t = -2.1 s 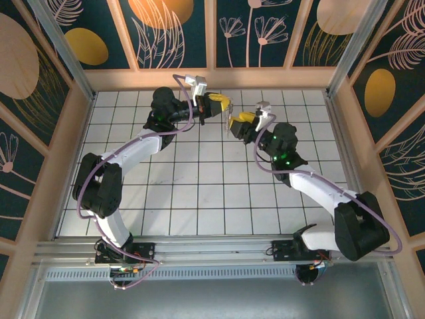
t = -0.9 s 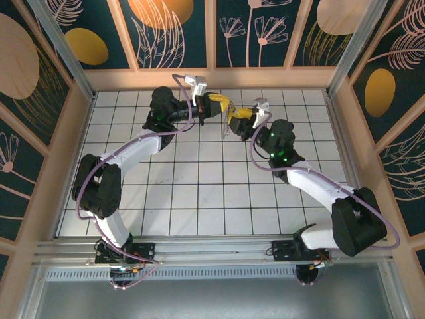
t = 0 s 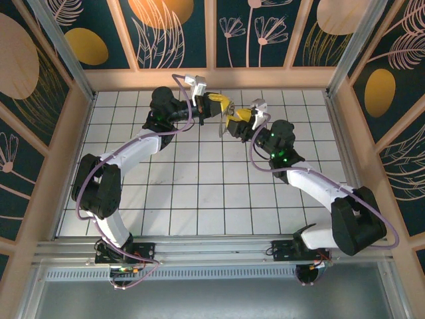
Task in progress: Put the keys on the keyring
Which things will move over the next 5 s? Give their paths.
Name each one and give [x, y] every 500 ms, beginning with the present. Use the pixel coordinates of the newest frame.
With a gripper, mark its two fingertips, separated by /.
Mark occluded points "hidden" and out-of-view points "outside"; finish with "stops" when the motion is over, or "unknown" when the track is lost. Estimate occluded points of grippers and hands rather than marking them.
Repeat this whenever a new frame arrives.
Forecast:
black-headed key: [229, 113] [232, 110] [232, 109] [233, 108] [235, 108] [235, 105] [235, 102] [235, 100] stops
robot's right gripper: [228, 116]/[237, 111] [233, 111]/[238, 108] [232, 111]/[240, 107] [232, 110]/[234, 109] [233, 111]/[233, 111] [236, 108]/[236, 108] [237, 108]/[237, 108] [235, 104]/[235, 104] [234, 104]/[234, 104] [238, 104]/[238, 104] [233, 103]/[233, 103]

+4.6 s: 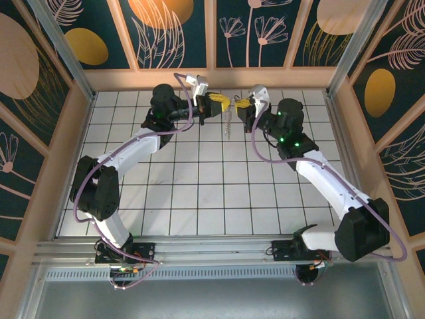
metal keyring holder with handle: [228, 119] [228, 117] [227, 116] [227, 115] [227, 114] [226, 113] [218, 118] [216, 134] stops
black-headed key: [236, 99] [236, 98] [236, 97] [235, 98] [234, 100] [234, 101] hidden hidden [218, 160] stops
robot's left gripper: [229, 101]/[229, 101] [228, 101]/[228, 101] [227, 99]/[227, 99] [225, 97]/[228, 103] [209, 93]/[218, 103] [184, 92]/[202, 101] [180, 95]/[199, 103] [182, 96]/[200, 104] [185, 98]/[202, 106] [187, 101]/[203, 108] [175, 105]/[194, 110]
robot's right gripper: [237, 104]/[237, 104] [233, 102]/[233, 102] [237, 101]/[237, 101] [242, 94]/[242, 94] [243, 98]/[243, 98] [231, 102]/[231, 102] [220, 119]/[220, 119] [226, 148]/[226, 148] [220, 161]/[223, 160] [219, 158]/[234, 150] [248, 137]/[269, 134]

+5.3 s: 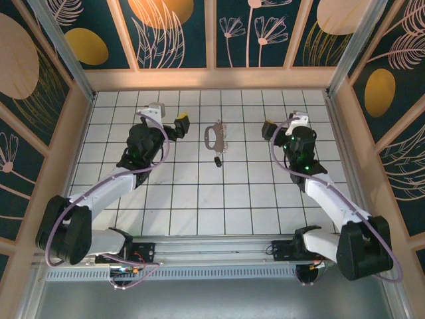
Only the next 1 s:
robot's left gripper: [161, 109]/[184, 113] [110, 130]/[137, 126] [116, 153]/[140, 149]
robot's right gripper: [269, 122]/[292, 125] [295, 121]/[318, 129] [295, 141]/[318, 148]

